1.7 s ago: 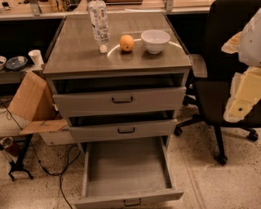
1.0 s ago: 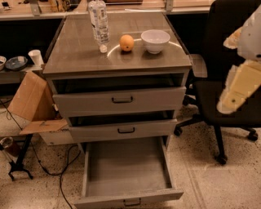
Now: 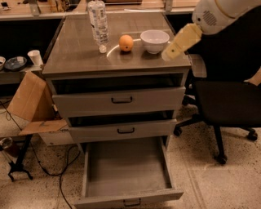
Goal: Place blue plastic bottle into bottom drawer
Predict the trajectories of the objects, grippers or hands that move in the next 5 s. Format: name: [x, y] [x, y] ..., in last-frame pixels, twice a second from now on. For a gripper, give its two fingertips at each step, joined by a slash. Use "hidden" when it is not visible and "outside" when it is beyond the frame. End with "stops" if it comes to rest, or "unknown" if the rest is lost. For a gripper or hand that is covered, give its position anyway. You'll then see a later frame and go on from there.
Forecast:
robot gripper with yellow fingers: [165, 57]/[173, 44] [155, 48]/[163, 35] [145, 38]/[152, 27] [134, 38]/[142, 27] [106, 33]/[114, 23] [87, 26]/[96, 16] [73, 25]/[83, 13] [64, 26]/[75, 12] [66, 24]/[77, 10] [71, 22]/[84, 10] [76, 23]/[93, 12]

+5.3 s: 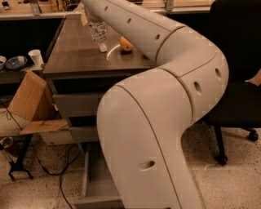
clear plastic bottle: [97, 24] [97, 23] [95, 21] [99, 18] [112, 19] [133, 33] [140, 53] [140, 72] [130, 82] [115, 101] [106, 125]
robot gripper with yellow fingers: [84, 22]/[102, 15] [87, 21]/[101, 15] [86, 19]/[100, 13] [90, 14]/[102, 9] [104, 14]/[113, 10] [125, 33]/[133, 26] [136, 60]/[142, 49] [137, 79]/[144, 68] [126, 90]/[133, 78] [112, 111]/[118, 97] [104, 135]/[107, 120]

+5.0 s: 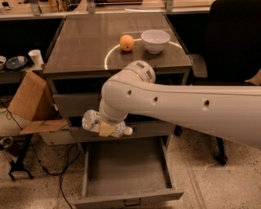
clear plastic bottle: [106, 125] [101, 135] [97, 146] [95, 154] [95, 159] [92, 160] [88, 159] [85, 162] [87, 164] [93, 165] hidden
robot gripper with yellow fingers: [104, 135]/[107, 120] [98, 145]/[102, 131] [93, 154]/[96, 141] [92, 162]/[94, 149] [91, 167]/[93, 153] [89, 168]/[91, 155] [85, 167]/[86, 153] [82, 168]/[83, 156] [84, 170]/[84, 158] [92, 171]/[92, 159] [98, 173]/[99, 160]

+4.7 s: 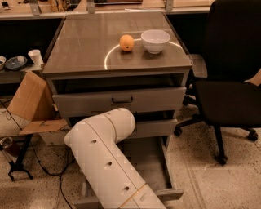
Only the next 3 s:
robot gripper with yellow fingers: [94, 172]/[95, 160] [100, 173]/[101, 161] [104, 174]/[104, 162] [108, 178]/[108, 166] [111, 181]/[112, 169] [114, 183]/[114, 169] [114, 185]/[115, 167]

